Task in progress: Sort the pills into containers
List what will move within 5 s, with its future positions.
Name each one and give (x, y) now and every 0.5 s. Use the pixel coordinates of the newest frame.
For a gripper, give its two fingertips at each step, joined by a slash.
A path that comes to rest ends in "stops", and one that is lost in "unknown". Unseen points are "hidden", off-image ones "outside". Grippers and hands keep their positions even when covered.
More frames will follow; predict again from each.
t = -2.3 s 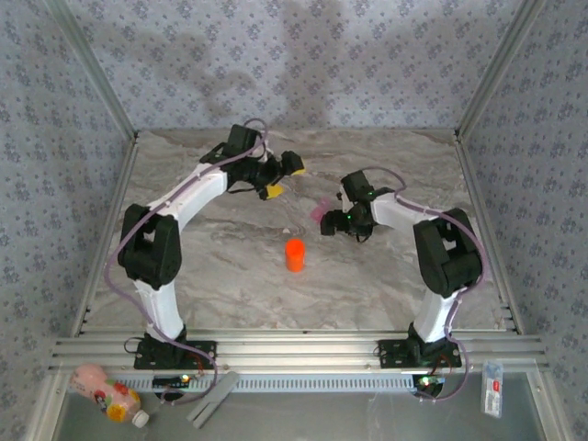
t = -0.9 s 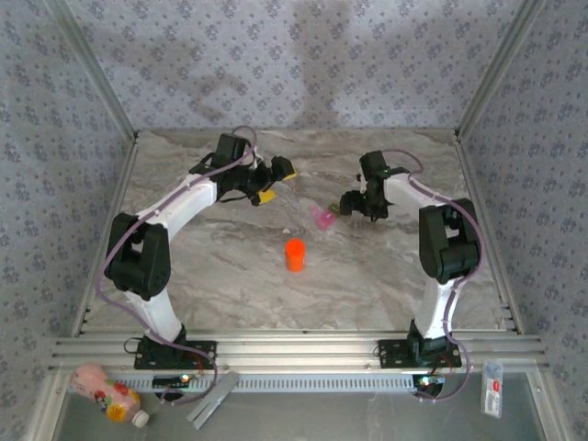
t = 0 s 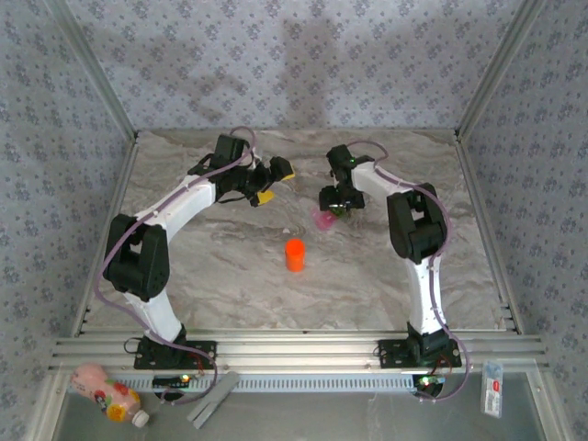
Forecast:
orange pill bottle: (295, 255) (295, 255) (295, 255) (295, 255) (295, 255) (295, 255) (295, 255) (295, 255) (296, 246) (299, 221) (303, 196)
pink and green pill organizer: (328, 217) (332, 227) (333, 239) stops
robot's left gripper: (274, 195)/(293, 175) (274, 196)/(292, 177) (273, 196)/(291, 176) (267, 195)/(285, 176) (227, 202)/(250, 185) (198, 232)/(223, 215) (198, 231)/(224, 216) (199, 231)/(225, 217) (202, 230)/(228, 216) (241, 203)/(268, 212) (271, 194)/(292, 215)
robot's right gripper: (328, 208)/(350, 207) (333, 219)/(355, 217) (336, 231)/(359, 230) (342, 218)/(367, 219) (320, 202)/(354, 197) (289, 230)/(319, 220) (282, 254)/(309, 241) (285, 259)/(308, 248) (288, 258)/(303, 252) (307, 179)/(322, 179) (306, 187)/(320, 185)

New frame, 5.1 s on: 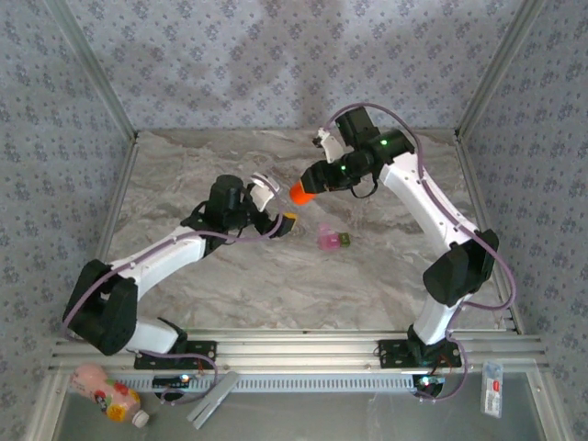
orange pill bottle: (303, 191) (302, 197) (300, 203) (300, 204) (300, 204) (300, 204) (300, 205) (298, 202) (295, 193) (296, 186) (298, 179)
robot's left gripper: (276, 195)/(295, 216) (289, 190)/(305, 212) (295, 194)/(308, 213) (295, 199)/(307, 216) (298, 200)/(308, 215) (298, 202)/(307, 216) (300, 205)/(308, 217) (294, 206)/(304, 217) (290, 200)/(300, 211) (290, 191)/(301, 201) (293, 177)/(304, 188)
robot's right gripper: (304, 189)/(318, 187) (295, 202)/(309, 200) (292, 204)/(306, 202) (292, 204)/(305, 203) (292, 202)/(306, 202) (293, 202)/(306, 203) (293, 204)/(307, 204) (316, 184)/(336, 189) (324, 158)/(343, 173) (323, 140)/(338, 162) (316, 137)/(329, 158)

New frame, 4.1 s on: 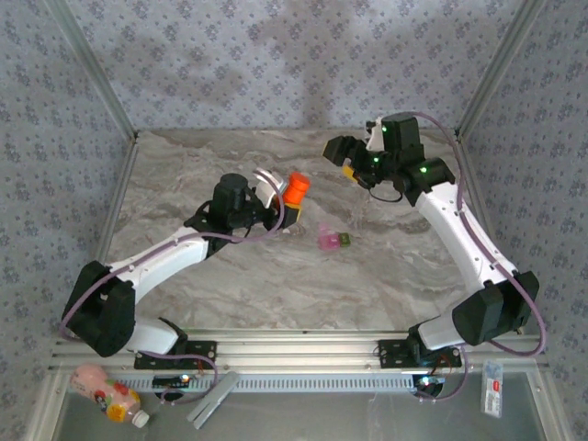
orange pill bottle: (295, 191) (297, 184) (299, 177) (297, 179) (293, 186) stops
robot's left gripper: (290, 197)/(300, 208) (291, 186)/(302, 196) (294, 178)/(305, 189) (296, 189)/(306, 199) (287, 192)/(296, 203) stops
robot's right gripper: (324, 154)/(343, 170) (321, 140)/(336, 161) (315, 138)/(328, 158) (311, 144)/(325, 158) (302, 159)/(317, 170) (293, 167)/(307, 177) (293, 170)/(302, 176) (292, 173)/(297, 173) (321, 152)/(333, 161) (293, 161)/(308, 172) (288, 168)/(298, 175)

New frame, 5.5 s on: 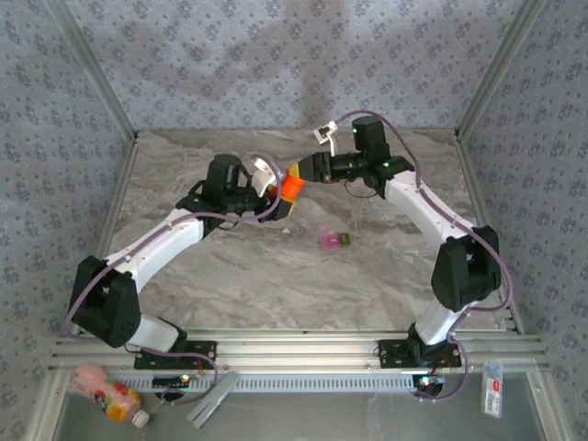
robot's right gripper: (292, 172)/(298, 173) (311, 152)/(322, 161) (293, 162)/(308, 172) (285, 167)/(301, 175) (288, 169)/(298, 174) (293, 172)/(299, 171) (317, 151)/(331, 159) (293, 163)/(310, 173) (290, 165)/(306, 174) (288, 169)/(301, 176) (292, 173)/(299, 173)

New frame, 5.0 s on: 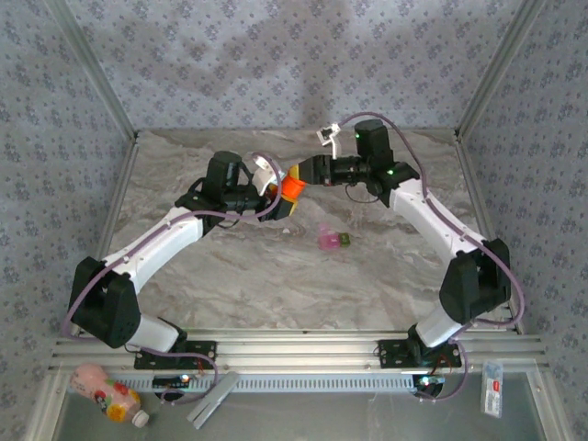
robot's right gripper: (292, 173)/(299, 173) (299, 163)/(307, 165) (303, 156)/(319, 165) (288, 167)/(304, 175) (292, 170)/(301, 174) (293, 171)/(301, 169) (311, 153)/(325, 162) (291, 162)/(307, 171) (289, 169)/(302, 175) (295, 171)/(301, 171) (298, 164)/(307, 164)

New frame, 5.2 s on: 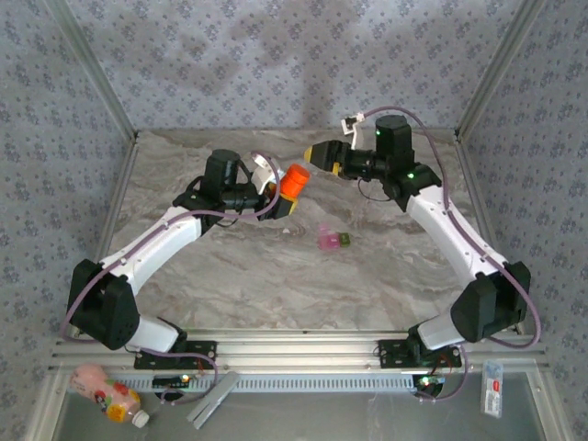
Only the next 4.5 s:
robot's right gripper: (305, 156)/(317, 161) (291, 162)/(307, 172) (291, 170)/(301, 175) (293, 169)/(300, 168) (312, 159)/(326, 168) (294, 167)/(311, 177) (292, 170)/(303, 175) (294, 172)/(299, 170) (307, 153)/(318, 159) (296, 159)/(312, 169)

